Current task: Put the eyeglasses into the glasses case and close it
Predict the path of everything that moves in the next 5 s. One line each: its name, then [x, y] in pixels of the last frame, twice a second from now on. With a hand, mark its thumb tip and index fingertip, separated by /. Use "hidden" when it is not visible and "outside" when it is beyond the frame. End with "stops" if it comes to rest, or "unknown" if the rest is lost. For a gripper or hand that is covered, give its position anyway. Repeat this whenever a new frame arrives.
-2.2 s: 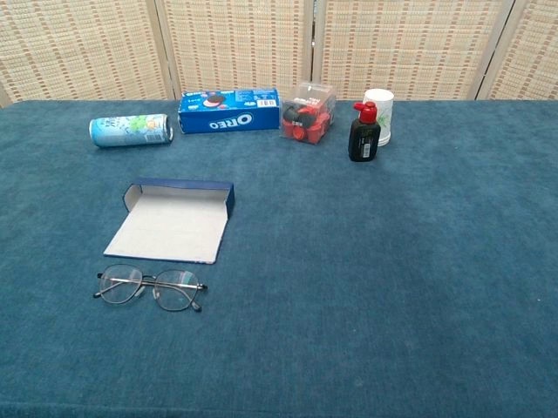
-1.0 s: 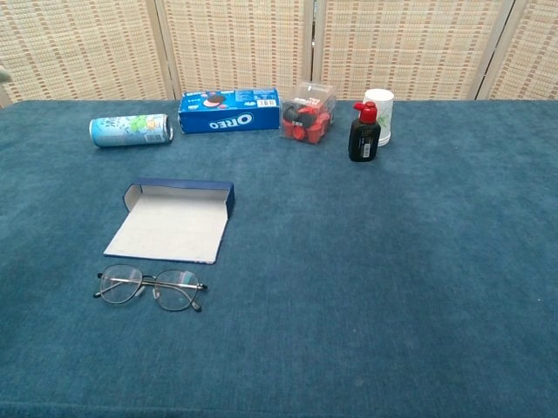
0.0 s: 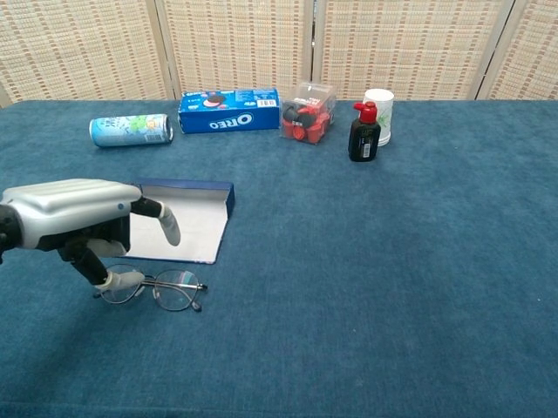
wire-frame eyeglasses: [150, 287] [150, 287] [140, 300] [140, 300] [140, 300] [141, 297] [157, 251] [167, 220] [170, 206] [169, 201] [167, 201]
left robot hand: [144, 277]/[176, 245] [144, 296]/[172, 268] [130, 307]/[153, 285] [133, 307]/[142, 291] [139, 298]/[142, 291] [141, 289]/[141, 286] [155, 245]/[154, 242] [164, 215]/[163, 212] [168, 200]/[167, 198] [166, 195]/[166, 192] [163, 194]/[163, 190]

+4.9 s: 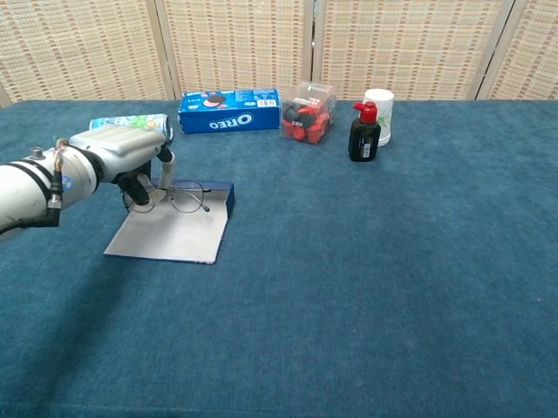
wire-frame eyeglasses: [166, 197] [168, 210] [167, 212] [169, 211] [175, 209] [179, 207] [179, 207] [180, 205] [182, 201] stops
left robot hand: [165, 192]/[163, 189] [157, 202]/[169, 175] [140, 211]/[169, 154] [124, 218]/[158, 157] [129, 211]/[158, 153] [144, 204]/[170, 148] [165, 207]/[191, 153] [167, 204]/[192, 155] [167, 199]/[190, 147] [158, 193]/[179, 132] [126, 198]/[156, 114]

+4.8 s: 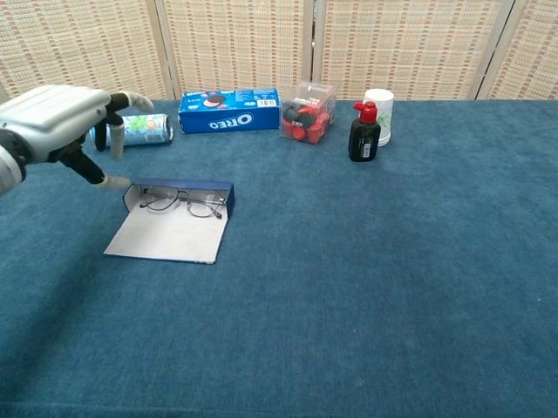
wire-frame eyeglasses: [182, 201] [182, 201] [182, 201] [182, 201] [183, 201] [184, 201] [191, 195] [201, 187] [213, 179] [225, 171] [227, 170]
dark blue glasses case: [172, 220] [172, 220] [172, 220] [172, 220] [172, 220] [173, 220] [179, 213] [190, 200] [204, 186] [218, 176] [221, 174]
left robot hand: [130, 183]/[153, 110] [120, 220]/[161, 121] [132, 245]/[177, 158] [134, 257]/[179, 177] [131, 258]/[174, 181] [131, 259]/[173, 181] [137, 248]/[175, 169] [148, 229]/[179, 148] [163, 210]/[184, 133] [178, 192]/[188, 147] [190, 184]/[194, 154]

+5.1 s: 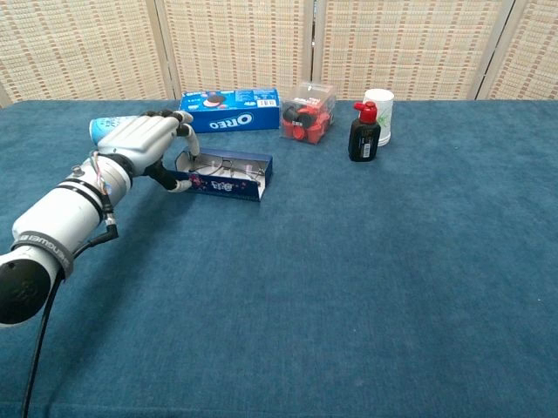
wire-frame eyeglasses: [227, 170] [227, 170] [228, 170] [201, 185] [158, 208] [151, 210] [150, 208] hidden hidden hidden hidden
dark blue glasses case: [221, 174] [221, 174] [221, 172] [192, 186] [146, 207] [142, 210] [141, 201] [140, 195] stops
left robot hand: [192, 183]/[195, 155] [196, 183]/[192, 173] [193, 184]/[187, 179] [160, 198]/[154, 192] [101, 210]/[98, 204] [104, 202]/[101, 196] [111, 182]/[111, 176] [118, 171]/[125, 160] [123, 166]/[139, 138] [115, 168]/[137, 119] [102, 184]/[130, 133]

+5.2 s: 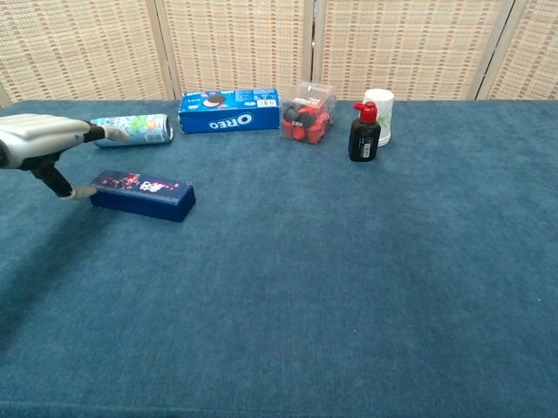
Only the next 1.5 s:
left robot hand: [97, 190]/[127, 138] [120, 201]/[149, 157] [126, 202]/[147, 165] [52, 175]/[68, 105]

